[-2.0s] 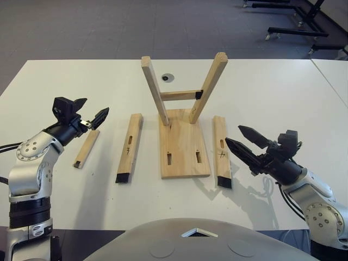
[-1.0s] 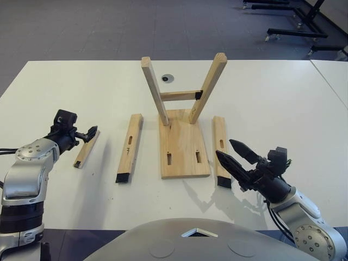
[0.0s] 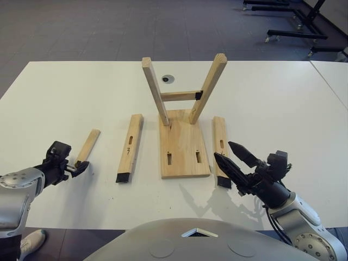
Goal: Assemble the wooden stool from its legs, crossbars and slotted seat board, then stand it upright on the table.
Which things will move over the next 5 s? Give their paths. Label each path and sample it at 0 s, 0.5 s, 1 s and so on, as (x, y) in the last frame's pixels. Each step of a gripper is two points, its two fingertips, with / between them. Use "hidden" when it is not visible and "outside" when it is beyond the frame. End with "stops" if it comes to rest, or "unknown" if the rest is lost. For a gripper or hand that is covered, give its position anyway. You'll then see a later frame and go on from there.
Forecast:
short wooden crossbar: (87, 148) (89, 145) (97, 136) (131, 101) (165, 66) (179, 55) (181, 60) (187, 64) (217, 92) (246, 120) (241, 126)
left gripper: (64, 157)/(89, 162) (73, 153)/(89, 157) (85, 144)/(95, 148) (111, 111)/(122, 120) (137, 79)/(149, 92) (149, 68)/(161, 83) (152, 71)/(164, 87) (145, 69)/(162, 90) (118, 66)/(142, 82) (92, 63)/(121, 74) (96, 60)/(126, 72)
right gripper: (214, 153)/(228, 142) (212, 151)/(227, 139) (209, 141)/(223, 128) (196, 99)/(209, 85) (183, 57)/(195, 42) (177, 36)/(185, 25) (181, 28)/(185, 24) (190, 31)/(194, 29) (219, 67)/(224, 66) (249, 103)/(254, 103) (243, 109)/(249, 109)

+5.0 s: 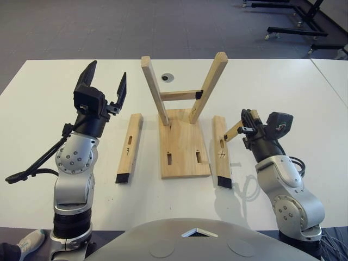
short wooden crossbar: (241, 126) (238, 126) (237, 131) (237, 132) (235, 128) (237, 127) (240, 128) (241, 129) (239, 131) stops
wooden leg marked 4: (222, 152) (222, 152) (222, 152) (222, 150) (225, 146) (230, 146) (233, 148) (234, 149) stops
left gripper: (96, 60)/(126, 72) (104, 55)/(133, 69) (109, 54)/(136, 69) (112, 53)/(138, 69) (113, 58)/(140, 71) (113, 65)/(139, 76) (114, 69)/(141, 79) stops
right gripper: (243, 109)/(249, 109) (240, 109)/(245, 110) (240, 114)/(246, 115) (240, 116)/(245, 117) (235, 112)/(241, 112) (234, 111)/(239, 110) (236, 113)/(242, 112) (236, 116)/(244, 114) (230, 124)/(250, 121) (230, 118)/(255, 115) (233, 103)/(262, 99)

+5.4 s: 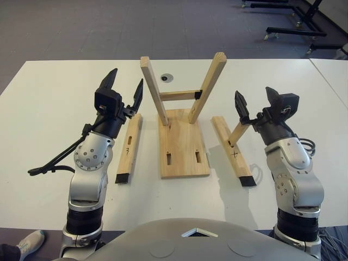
short wooden crossbar: (239, 132) (239, 132) (239, 132) (238, 132) (237, 131) (239, 131) (238, 131) (237, 130) (260, 114) (298, 88) (318, 67)
wooden leg marked 4: (233, 151) (233, 151) (233, 151) (233, 150) (232, 150) (233, 150) (233, 150) (232, 150) (246, 130) (270, 97) (274, 72)
left gripper: (117, 68)/(143, 78) (118, 68)/(143, 78) (118, 68)/(144, 78) (120, 68)/(146, 78) (121, 68)/(147, 79) (119, 71)/(145, 81) (115, 74)/(140, 83) (114, 75)/(140, 84) (115, 74)/(140, 82) (114, 70)/(139, 78) (119, 71)/(143, 79)
right gripper: (237, 90)/(266, 87) (238, 91)/(267, 88) (240, 82)/(271, 78) (229, 71)/(261, 66) (227, 82)/(255, 78) (251, 65)/(285, 64) (249, 109)/(279, 107) (227, 154)/(251, 150) (234, 143)/(257, 141) (256, 116)/(277, 118) (263, 99)/(281, 103)

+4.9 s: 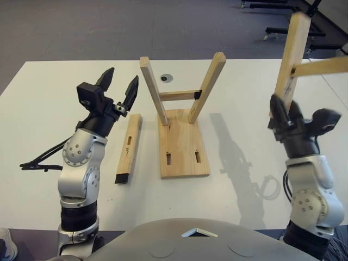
short wooden crossbar: (329, 66) (275, 70) (230, 76) (219, 92) (216, 97) (209, 101) (201, 110) (193, 120) (185, 130) (185, 132) (187, 133)
wooden leg marked 4: (289, 71) (215, 78) (155, 87) (153, 103) (151, 107) (148, 113) (147, 120) (147, 128) (146, 136) stops
left gripper: (114, 67)/(138, 75) (143, 84)/(163, 96) (169, 97)/(183, 113) (181, 94)/(180, 110) (178, 99)/(177, 110) (172, 104)/(170, 114) (169, 111)/(168, 123) (165, 118)/(167, 132) (162, 125)/(166, 141) (163, 127)/(167, 143) (165, 127)/(169, 144)
right gripper: (273, 95)/(293, 101) (222, 118)/(236, 111) (180, 139)/(190, 121) (177, 149)/(186, 131) (175, 152)/(184, 134) (175, 162)/(181, 140) (188, 161)/(192, 138) (204, 158)/(207, 134) (220, 154)/(222, 130) (219, 156)/(220, 132) (213, 158)/(215, 134)

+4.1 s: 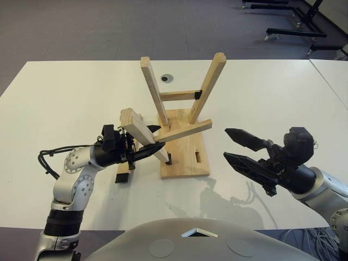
short wooden crossbar: (183, 132) (186, 132) (188, 133) (189, 134) (189, 134) (188, 135) (191, 135) (195, 136) (195, 139) (196, 142) (199, 146)
wooden leg marked 4: (146, 138) (147, 137) (149, 137) (150, 138) (151, 139) (151, 140) (153, 139) (156, 136) (157, 139) (159, 141) (163, 147)
left gripper: (161, 127)/(166, 143) (163, 127)/(167, 143) (165, 127)/(169, 144) (166, 128)/(170, 145) (167, 130)/(171, 146) (167, 131)/(171, 147) (170, 132)/(173, 148) (173, 130)/(175, 147) (174, 133)/(176, 150) (176, 136)/(178, 152) (175, 141)/(178, 161)
right gripper: (223, 153)/(225, 129) (218, 156)/(219, 132) (212, 159)/(214, 135) (209, 159)/(212, 135) (208, 158)/(211, 133) (204, 158)/(208, 133) (202, 159)/(206, 135) (208, 172)/(206, 143) (281, 175)/(246, 122) (294, 123)/(273, 86) (281, 85)/(277, 68)

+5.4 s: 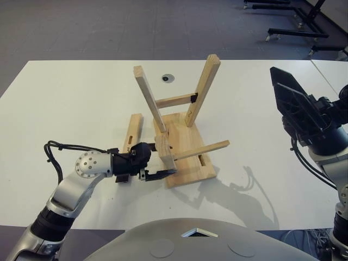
wooden leg marked 3: (129, 148) (129, 148) (129, 148) (129, 148) (128, 148) (124, 145) (105, 105) (129, 45) (199, 62) (211, 92) (208, 86)
left gripper: (172, 147)/(177, 171) (168, 136)/(173, 171) (156, 137)/(167, 173) (126, 133)/(146, 155) (113, 142)/(138, 155) (111, 147)/(131, 153) (95, 116)/(112, 117) (118, 67)/(133, 78) (153, 103)/(162, 126) (165, 116)/(172, 141) (164, 111)/(172, 135)
right gripper: (276, 83)/(271, 67) (279, 84)/(275, 68) (291, 80)/(283, 65) (283, 82)/(274, 67) (271, 87)/(265, 74) (265, 89)/(262, 77) (266, 84)/(264, 71) (294, 54)/(271, 45) (217, 88)/(200, 61) (189, 95)/(175, 66) (181, 98)/(172, 79)

